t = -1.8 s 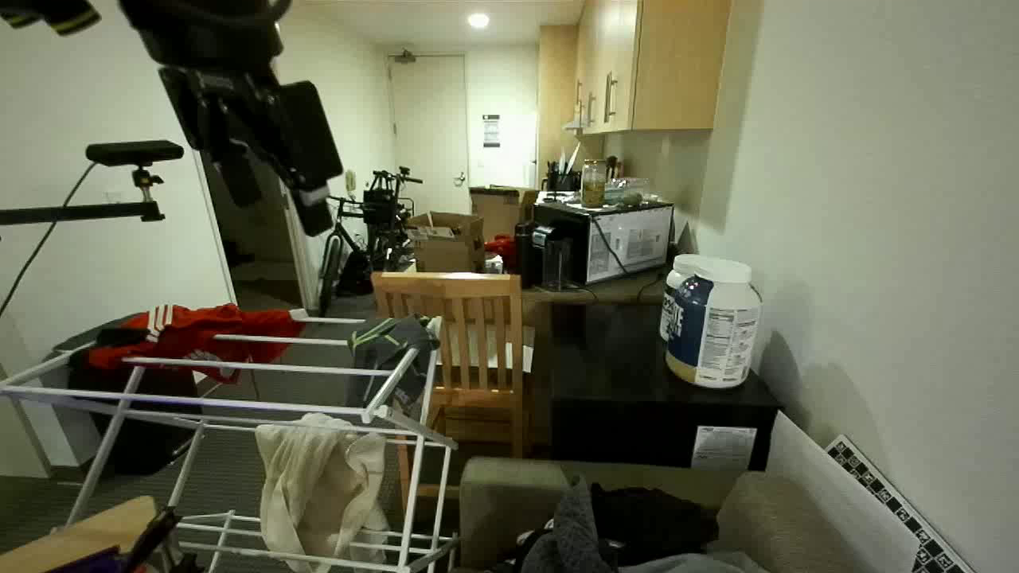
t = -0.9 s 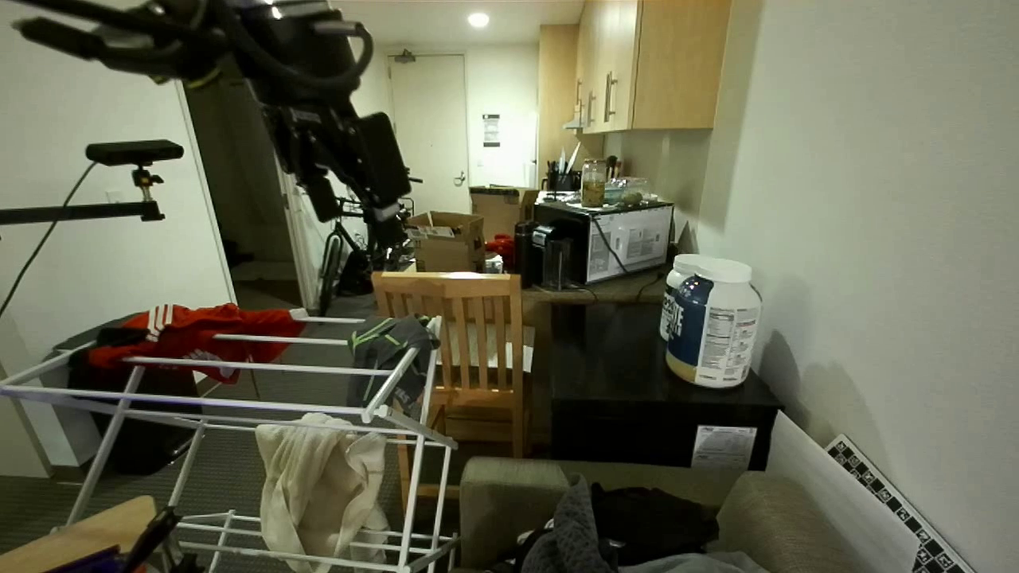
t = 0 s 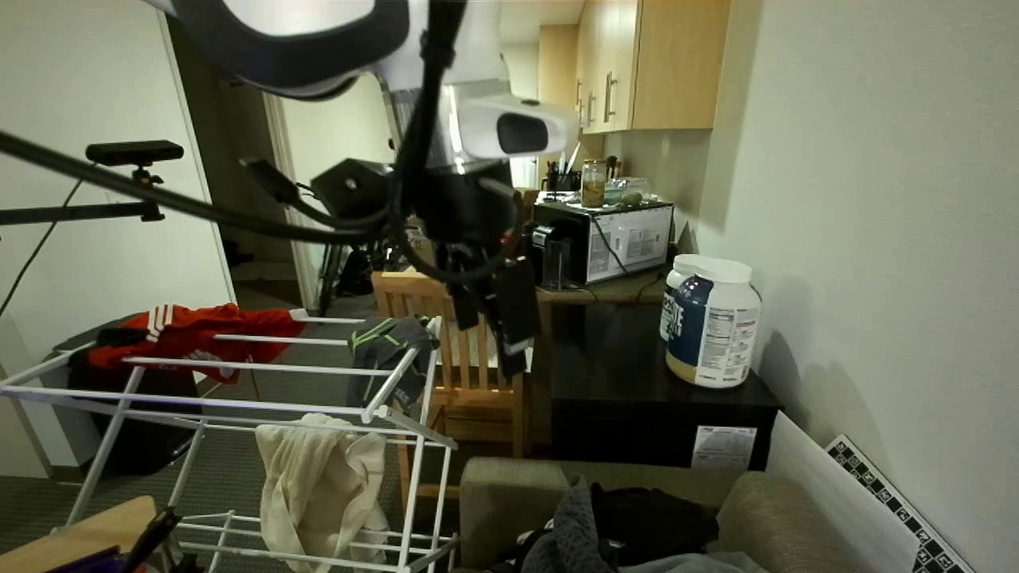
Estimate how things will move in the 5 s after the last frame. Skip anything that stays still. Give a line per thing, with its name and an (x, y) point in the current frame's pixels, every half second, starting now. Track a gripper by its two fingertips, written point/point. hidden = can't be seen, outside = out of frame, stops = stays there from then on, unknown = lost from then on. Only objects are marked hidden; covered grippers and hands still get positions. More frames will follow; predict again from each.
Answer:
gripper: (510, 370)/(469, 329) (534, 455)/(494, 401) (570, 468)/(525, 416) (578, 462)/(532, 411) (578, 462)/(532, 411) (568, 506)/(527, 450) outside/(537, 518) outside/(560, 554) outside outside outside

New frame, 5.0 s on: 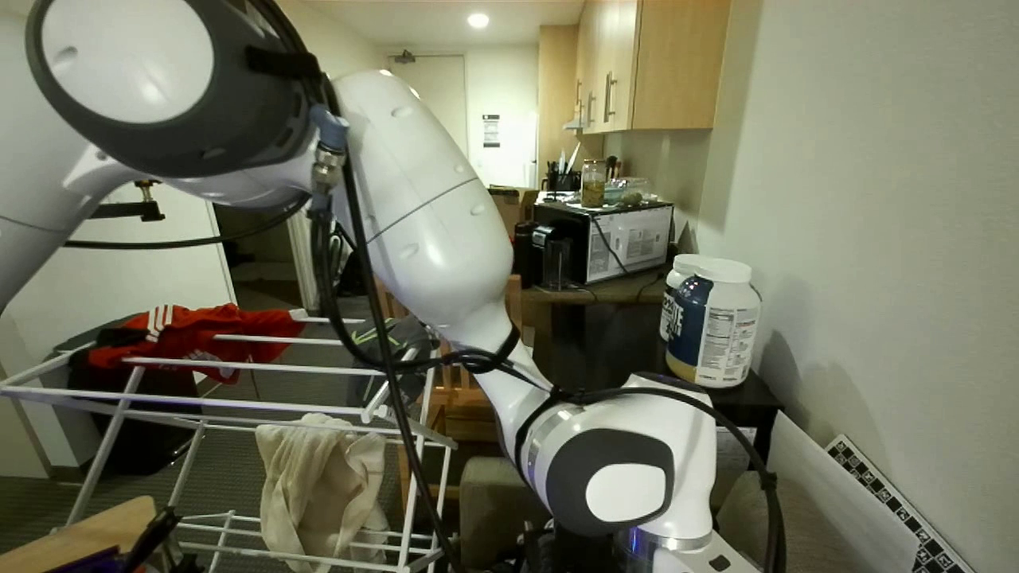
dark grey towel: (568, 544) (577, 543) (604, 529) (632, 513) (650, 501) (668, 489) (658, 503) (641, 524) (640, 527) (640, 531) hidden
gripper: outside outside outside (680, 473)/(679, 471) (705, 397)/(703, 396) (707, 394)/(706, 392) (672, 406)/(671, 404) (653, 430)/(644, 416) (665, 516)/(636, 475) outside outside

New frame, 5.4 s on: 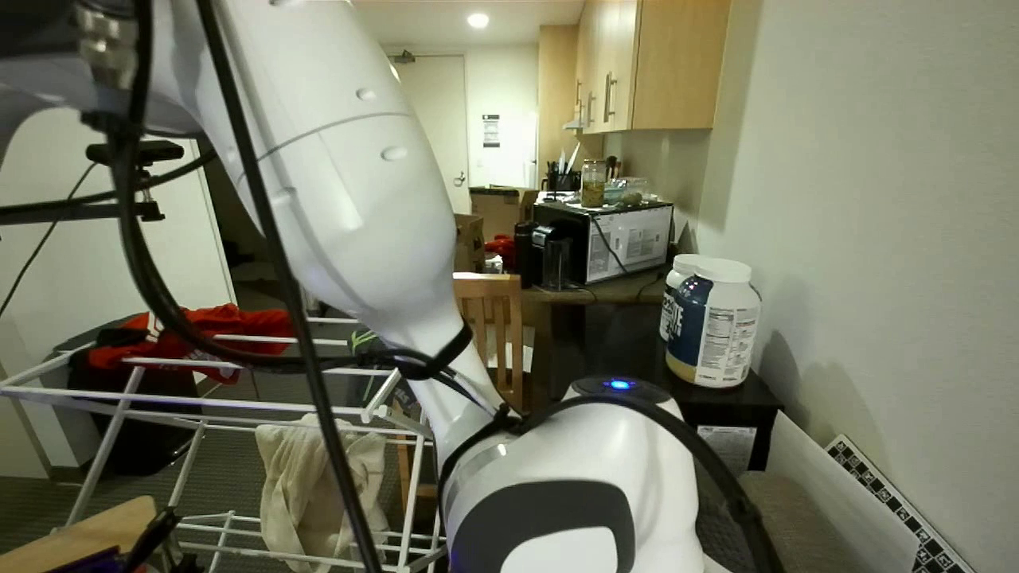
dark grey towel: hidden hidden hidden hidden hidden hidden hidden hidden (599, 514) (563, 511) (551, 522)
gripper: outside outside outside outside outside outside outside outside (549, 496)/(544, 494) (515, 469)/(510, 466) (503, 485)/(492, 480)

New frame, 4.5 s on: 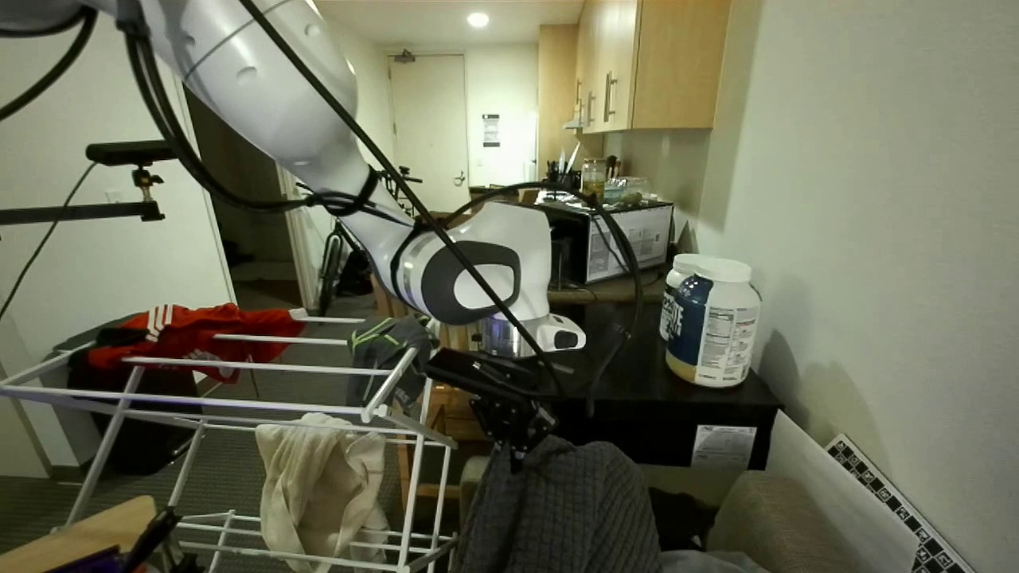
dark grey towel: (560, 511) (550, 523) (539, 534) (528, 541) stops
gripper: (514, 470)/(508, 467) (504, 487)/(491, 480) (542, 532)/(500, 506) outside outside outside outside outside outside outside outside

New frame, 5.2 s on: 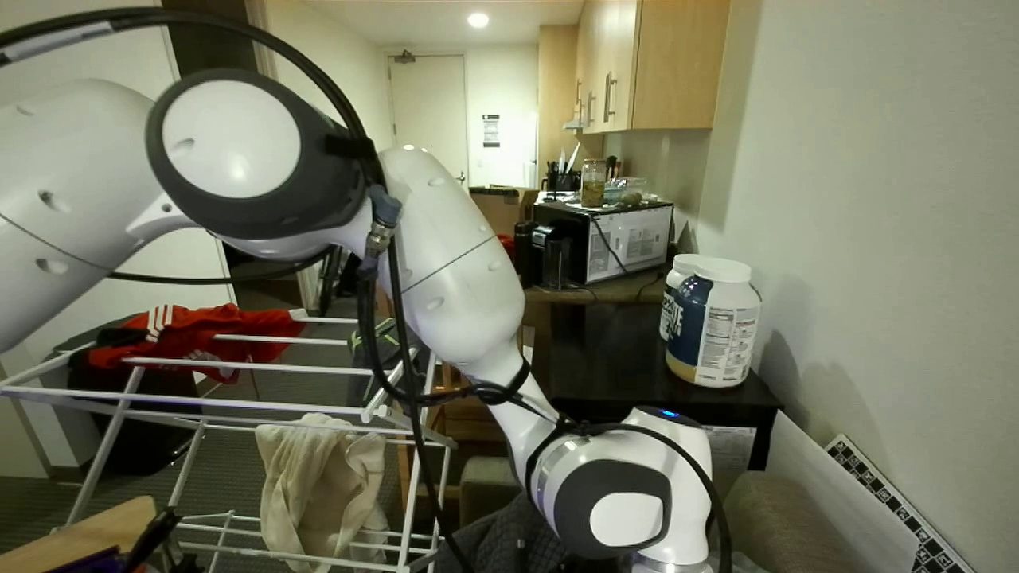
dark grey towel: (525, 541) (525, 541) (525, 541) (533, 536) (544, 528) (559, 520) (568, 510) (564, 495) (557, 477) (543, 456) (524, 444)
gripper: outside outside outside outside (607, 536)/(607, 535) (584, 466)/(584, 465) (562, 415)/(562, 414) (543, 389)/(542, 388) (528, 353)/(528, 352) (520, 308)/(520, 308) (497, 290)/(496, 289)

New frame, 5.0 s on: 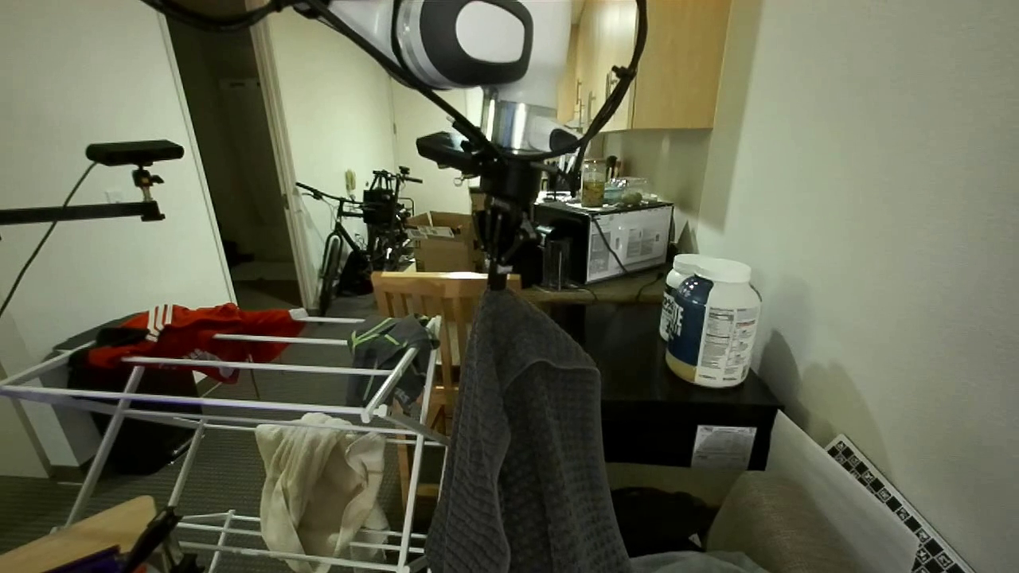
dark grey towel: (524, 444) (501, 436) (462, 430) (401, 425) (417, 533) (441, 541) (441, 541) (441, 541) (441, 541) (441, 541) hidden
gripper: (497, 290)/(496, 289) (454, 265)/(453, 265) (393, 252)/(392, 251) (322, 235)/(321, 235) (262, 205)/(260, 205) (284, 228)/(272, 223) (384, 362)/(358, 341) (443, 515)/(419, 468) outside/(443, 540) outside outside

